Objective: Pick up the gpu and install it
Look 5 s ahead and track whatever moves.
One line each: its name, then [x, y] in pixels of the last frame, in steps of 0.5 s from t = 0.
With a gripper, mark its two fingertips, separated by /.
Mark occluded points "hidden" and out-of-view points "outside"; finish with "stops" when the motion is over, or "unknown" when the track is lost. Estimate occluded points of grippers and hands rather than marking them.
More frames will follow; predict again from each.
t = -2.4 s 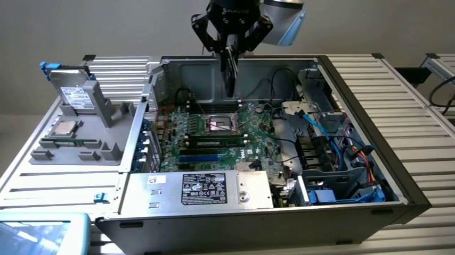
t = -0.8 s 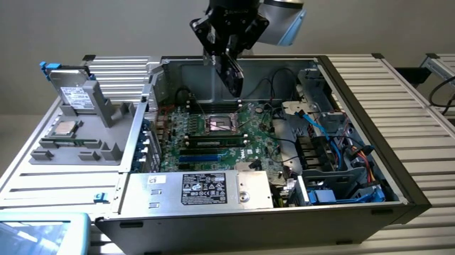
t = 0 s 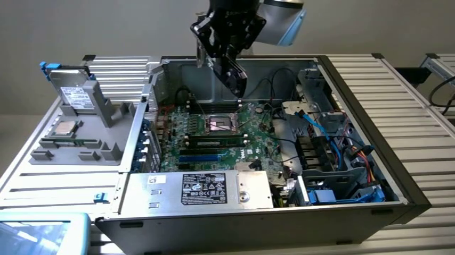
green graphics card with black heatsink: [225, 73] [223, 73] [222, 72] [221, 72] [220, 72] [219, 72] [218, 72] stops
gripper: [228, 69]/[220, 71] [227, 69]/[220, 72] [227, 70]/[220, 73] [226, 71]/[220, 75] [226, 72]/[220, 76] [225, 73]/[220, 78] [225, 74]/[220, 79] [224, 75]/[221, 80] stops

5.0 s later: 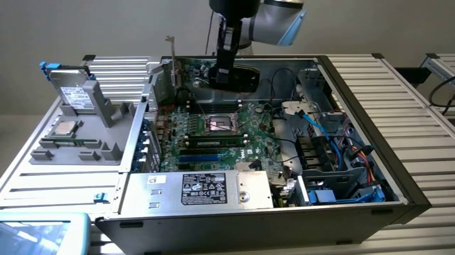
green graphics card with black heatsink: [215, 74] [215, 73] [216, 73] [216, 74] [217, 75] [216, 78] [215, 80] [214, 82] stops

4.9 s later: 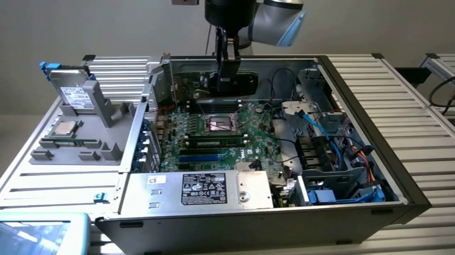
green graphics card with black heatsink: [215, 84] [214, 84] [214, 85] [214, 87] [214, 89] [214, 91] [214, 93] [212, 97] [210, 101] [209, 104] [207, 108]
gripper: [223, 83]/[224, 89] [222, 83]/[223, 89] [222, 84]/[223, 89] [222, 86]/[222, 91] [222, 88]/[223, 93] [222, 90]/[223, 96] [222, 91]/[222, 97] [221, 95]/[221, 101] [220, 98]/[220, 104] [218, 103]/[218, 109] [215, 106]/[215, 113]

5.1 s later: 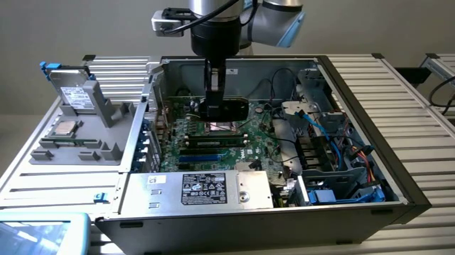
green graphics card with black heatsink: [206, 109] [205, 114] [204, 118] [203, 123] [202, 127] [201, 130] [199, 134] [198, 137] [197, 140] stops
gripper: [214, 107]/[214, 113] [214, 113]/[214, 119] [213, 118]/[213, 124] [212, 121]/[212, 128] [211, 125]/[211, 131] [211, 128]/[210, 134] [210, 133]/[210, 139] [209, 136]/[208, 143] [206, 139]/[206, 146] [205, 142]/[205, 149] [203, 143]/[203, 150]

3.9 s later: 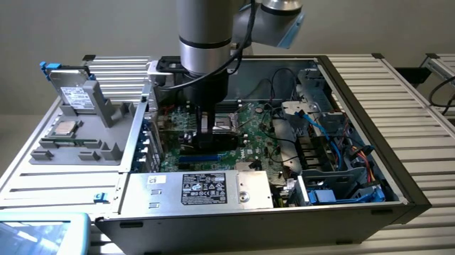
gripper: [207, 139]/[206, 145] [205, 142]/[205, 149] [203, 143]/[203, 150] stops

